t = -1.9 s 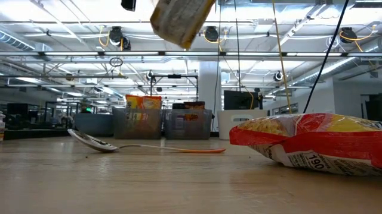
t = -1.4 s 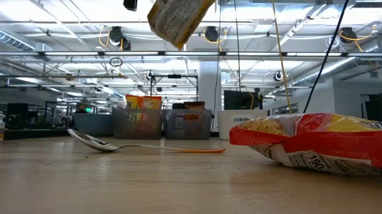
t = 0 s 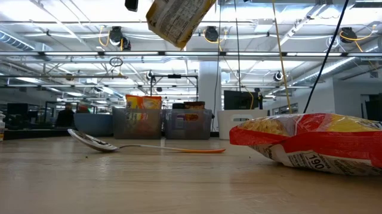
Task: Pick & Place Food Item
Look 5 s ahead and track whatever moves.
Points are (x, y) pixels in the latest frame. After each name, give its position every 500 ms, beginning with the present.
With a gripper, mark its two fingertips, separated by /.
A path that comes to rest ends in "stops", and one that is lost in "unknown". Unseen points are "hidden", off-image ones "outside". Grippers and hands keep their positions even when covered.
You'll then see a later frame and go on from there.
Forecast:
yellow snack packet: (181, 13) (180, 11) (189, 6) (193, 4) (187, 4) (183, 3) (179, 3) (177, 3) (178, 4) (181, 5) (186, 7)

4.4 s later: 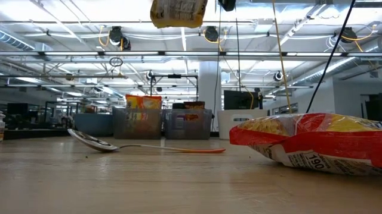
yellow snack packet: (180, 4) (186, 7) (187, 8) (184, 6) (183, 5) (183, 5) (184, 6) (184, 6) (181, 5) (177, 6) (159, 2)

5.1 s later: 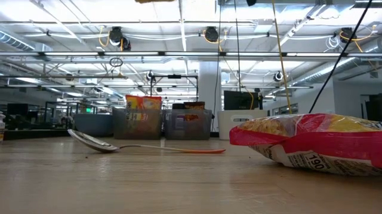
yellow snack packet: (155, 1) (146, 5) (130, 41) (133, 63) (140, 82) (141, 97) (141, 108) (141, 114) stops
robot's left gripper: outside outside (128, 17)/(128, 17) (130, 45)/(130, 45) (141, 63)/(141, 62) (141, 74)/(141, 74) (142, 90)/(142, 90) (141, 95)/(141, 95) (140, 97)/(141, 96) (141, 95)/(142, 93) (141, 94)/(145, 88)
robot's right gripper: outside outside (209, 8)/(214, 23) (215, 26)/(221, 40) (213, 26)/(218, 40) (213, 31)/(218, 44) (213, 35)/(218, 48) stops

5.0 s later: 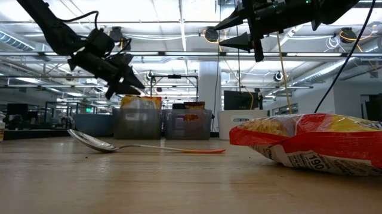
robot's left gripper: (141, 94)/(145, 88) (156, 59)/(158, 51) (159, 42)/(160, 32) outside outside outside outside outside (71, 18)/outside (73, 66)/(46, 68) (92, 88)/(69, 93)
robot's right gripper: (213, 36)/(218, 49) (213, 36)/(218, 49) (213, 34)/(218, 47) (212, 32)/(217, 46) (212, 20)/(216, 34) (212, 12)/(214, 28) (203, 32)/(206, 48) (201, 19)/(203, 37) (202, 2)/(201, 22) outside/(203, 2) outside/(203, 3)

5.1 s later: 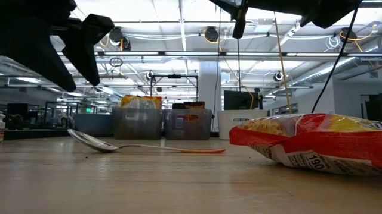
metal spoon with orange handle: (143, 145) (143, 145) (143, 144) (146, 145) (147, 145) (158, 137) (175, 104) (199, 39) (211, 1) (205, 5) (205, 9)
robot's left gripper: (98, 86)/(76, 91) (85, 116)/(57, 123) (83, 134)/(54, 146) (101, 132)/(77, 145) (91, 138)/(76, 146) (91, 140)/(88, 142) (133, 100)/(132, 100) (163, 8)/(162, 7) outside outside outside
robot's right gripper: outside/(203, 3) outside/(203, 1) outside/(203, 3) outside/(203, 3) outside/(203, 4) outside/(203, 5) outside/(202, 7) outside outside outside outside

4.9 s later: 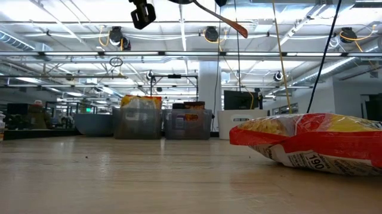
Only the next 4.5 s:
metal spoon with orange handle: (205, 9) (205, 7) (205, 8) (207, 8) (209, 8) (212, 8) (219, 12) (225, 16) (234, 3) (231, 1)
robot's right gripper: outside outside/(174, 2) outside/(167, 4) (171, 1)/(172, 7) (172, 3)/(172, 4) outside outside (196, 16)/(196, 16) outside outside

